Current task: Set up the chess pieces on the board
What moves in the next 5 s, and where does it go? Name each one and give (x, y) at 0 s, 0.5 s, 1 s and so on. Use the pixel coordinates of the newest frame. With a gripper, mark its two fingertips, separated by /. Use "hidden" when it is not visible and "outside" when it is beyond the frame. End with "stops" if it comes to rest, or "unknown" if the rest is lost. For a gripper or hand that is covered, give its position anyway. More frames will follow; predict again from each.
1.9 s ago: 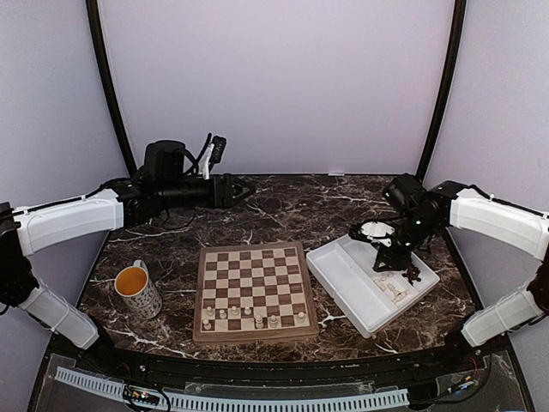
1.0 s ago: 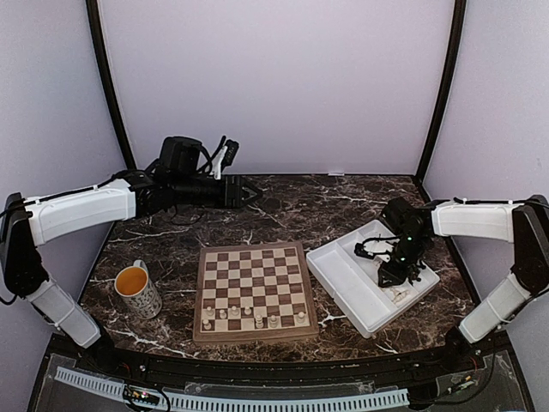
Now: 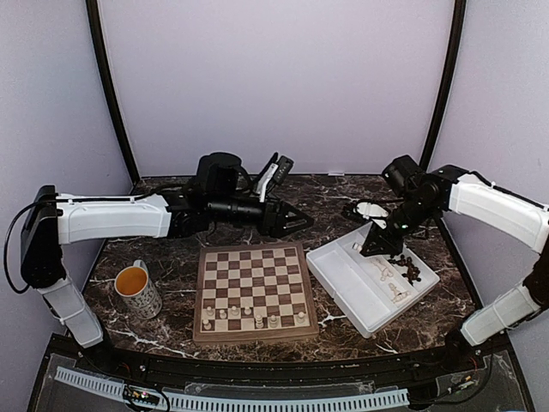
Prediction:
white chess knight: (359, 248) hidden hidden hidden (321, 207) (320, 196) (322, 198) (324, 199) (321, 207) (297, 269) (290, 305)
robot's left gripper: (301, 215)/(311, 221) (316, 238)/(325, 239) (320, 243)/(324, 243) (323, 234)/(325, 234) (316, 201)/(317, 199) (316, 196)/(315, 194) (316, 198)/(316, 196) (317, 201)/(317, 199) (299, 201)/(304, 197) (215, 172)/(229, 167) (206, 186)/(220, 182)
robot's right gripper: (363, 254)/(364, 250) (329, 247)/(330, 244) (325, 249)/(326, 245) (337, 241)/(338, 227) (337, 204)/(338, 191) (328, 197)/(327, 190) (325, 196)/(325, 192) (326, 195)/(326, 193) (327, 198)/(327, 197) (297, 267)/(297, 264) (289, 307)/(288, 304)

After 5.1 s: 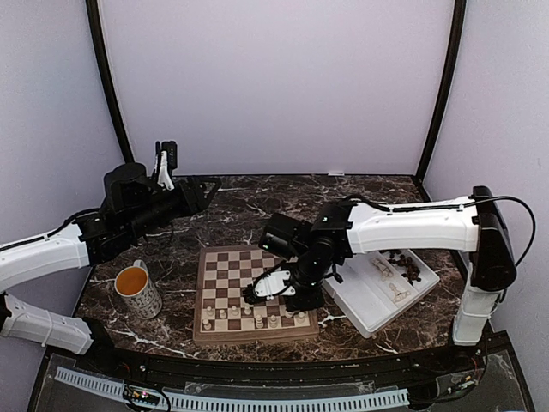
white chess queen: (379, 264) (379, 264) (379, 264) (379, 264) (379, 264) (379, 264) (379, 264) hidden hidden (375, 260) (374, 251)
white chess pawn: (383, 276) (383, 276) (383, 276) (383, 276) (383, 276) (383, 276) (383, 276) (381, 279) (380, 278) (380, 272) (379, 263)
white chess pawn: (389, 274) (389, 274) (389, 274) (389, 274) (389, 274) (389, 274) (389, 274) hidden hidden (383, 263) hidden
robot's left gripper: (205, 186)/(219, 181) (204, 192)/(219, 188) (204, 195)/(219, 191) (204, 197)/(219, 192) (210, 201)/(225, 198) (247, 195)/(260, 197) (257, 199)/(270, 201) (259, 201)/(272, 203) (260, 201)/(273, 203) (275, 199)/(288, 201) (331, 229)/(344, 230)
robot's right gripper: (290, 310)/(289, 307) (289, 316)/(288, 314) (289, 317)/(288, 314) (287, 320)/(285, 311) (309, 288)/(307, 276) (380, 267)/(383, 261) (381, 268)/(384, 263) (377, 270)/(381, 264) (373, 276)/(378, 269) (377, 278)/(380, 274) (378, 258)/(381, 254)

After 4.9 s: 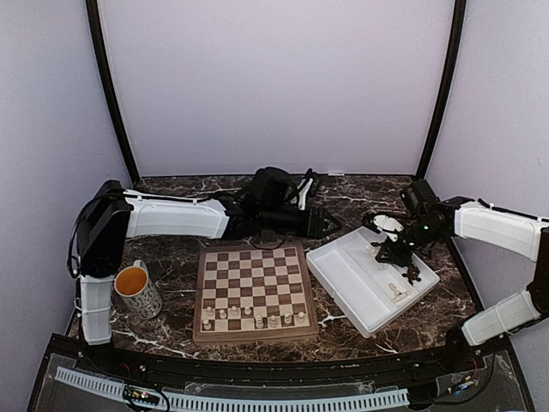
white chess queen: (374, 251) (373, 249) (372, 249) (369, 254) (365, 248) (365, 236) (364, 234) (354, 227) (316, 240) (265, 297) (239, 313)
white chess pawn: (379, 264) (377, 262) (377, 262) (373, 266) (372, 265) (377, 264) (372, 245) (372, 245) (374, 252) (373, 259) (373, 259)
white chess pawn: hidden hidden hidden hidden hidden (383, 261) (376, 240) (375, 240) (375, 247) (373, 254) (373, 255)
robot's left gripper: (327, 226)/(340, 228) (358, 245)/(369, 244) (366, 247)/(369, 246) (359, 251)/(362, 250) (354, 239)/(357, 238) (354, 229)/(357, 228) (354, 231)/(357, 230) (352, 228)/(354, 227) (312, 218)/(316, 219) (252, 283)/(256, 286) (236, 305)/(239, 310)
robot's right gripper: (378, 258)/(381, 254) (375, 256)/(377, 251) (374, 256)/(377, 252) (370, 262)/(373, 257) (373, 268)/(378, 261) (375, 266)/(383, 253) (369, 251)/(375, 241) (370, 245)/(372, 242) (375, 256)/(376, 254) (374, 262)/(375, 260) (374, 263)/(375, 261)

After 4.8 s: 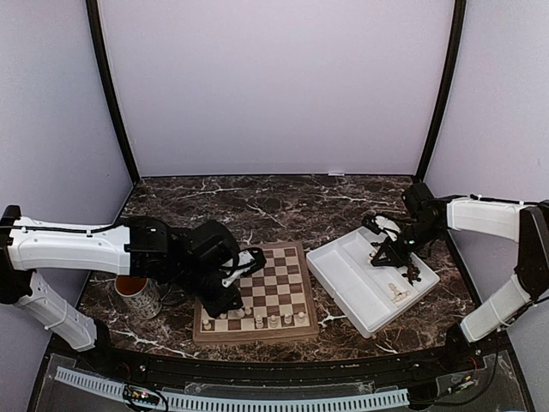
white chess queen: (238, 310) (242, 318) (247, 322) stops
white chess pawn: (373, 259) (373, 259) (373, 259) (373, 259) (370, 245) (365, 223) (364, 216) (365, 214) (365, 214) (362, 215) (328, 199)
white chess pawn: (373, 255) (373, 255) (373, 255) (373, 255) (372, 240) (371, 218) (372, 210) (373, 209) (373, 210) (374, 211) (377, 228)
robot's left gripper: (236, 299)/(240, 304) (239, 310)/(243, 315) (246, 313)/(250, 318) (244, 309)/(251, 322) (258, 254)/(272, 272) (330, 219)/(343, 227) (350, 218)/(357, 223) (359, 215)/(363, 218) (363, 217)/(365, 220) (362, 218)/(363, 219) (322, 196)/(324, 196)
robot's right gripper: (374, 263)/(375, 261) (374, 263)/(376, 261) (374, 263)/(376, 261) (374, 263)/(376, 261) (372, 249)/(373, 247) (368, 224)/(369, 222) (369, 222)/(368, 221) (369, 221)/(368, 220) (369, 221)/(368, 220) (369, 221)/(369, 220) (375, 241)/(376, 239)

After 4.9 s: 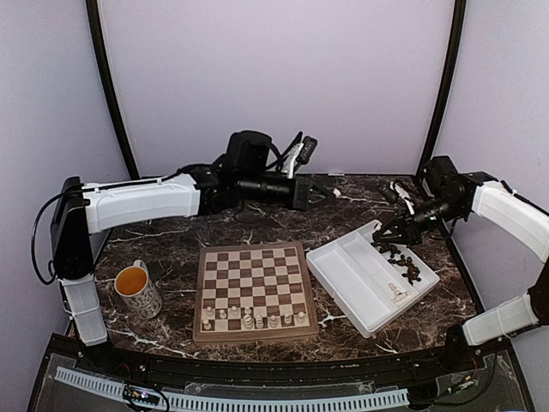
white chess pawn: (336, 192) (271, 248) (243, 288) (257, 295) (260, 298) (260, 299) (260, 300) (260, 310) stops
white chess pawn: (377, 227) (376, 235) (376, 237) (375, 238) (375, 239) (375, 239) (375, 239) (375, 239) (375, 240) (362, 235) (342, 226)
robot's left gripper: (331, 199)/(333, 199) (262, 254)/(265, 255) (238, 287)/(241, 288) (258, 297)/(261, 298) (258, 298)/(264, 300) (258, 291)/(268, 295) (259, 300)/(264, 302) (257, 309)/(261, 311) (255, 304)/(265, 309) (292, 239)/(304, 242) (325, 224)/(336, 220)
robot's right gripper: (375, 238)/(375, 236) (374, 244)/(375, 242) (374, 247)/(375, 245) (374, 248)/(375, 246) (374, 249)/(374, 247) (374, 249)/(374, 247) (373, 249)/(374, 247) (373, 249)/(374, 247) (373, 250)/(374, 247) (364, 247)/(364, 244) (339, 236)/(340, 233)

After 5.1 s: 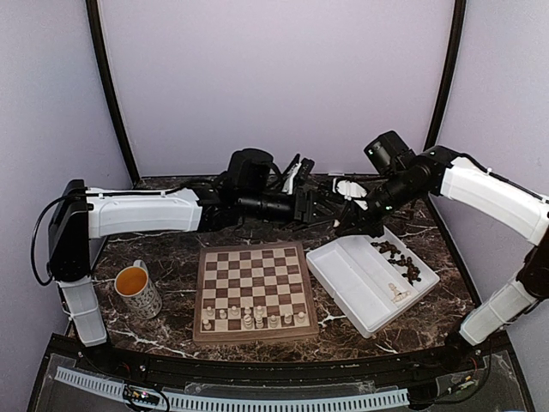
white chess pawn: (336, 223) (336, 226) (336, 218) (336, 206) (336, 198) (336, 199) (334, 200) (325, 210) (297, 270) (276, 298) (274, 305)
robot's left gripper: (329, 221)/(339, 216) (333, 224)/(338, 221) (333, 225)/(336, 224) (329, 210)/(331, 209) (330, 197)/(331, 195) (331, 199)/(332, 198) (331, 199)/(332, 197) (295, 201)/(313, 197) (197, 195)/(228, 187) (186, 203)/(218, 195) (184, 204)/(215, 196)
robot's right gripper: (336, 234)/(337, 230) (335, 235)/(335, 231) (336, 237)/(337, 226) (360, 189)/(361, 182) (352, 193)/(349, 192) (342, 200)/(340, 200) (338, 199)/(338, 198) (326, 213)/(326, 211) (297, 271)/(297, 268) (279, 299)/(279, 296) (276, 305)/(276, 302)

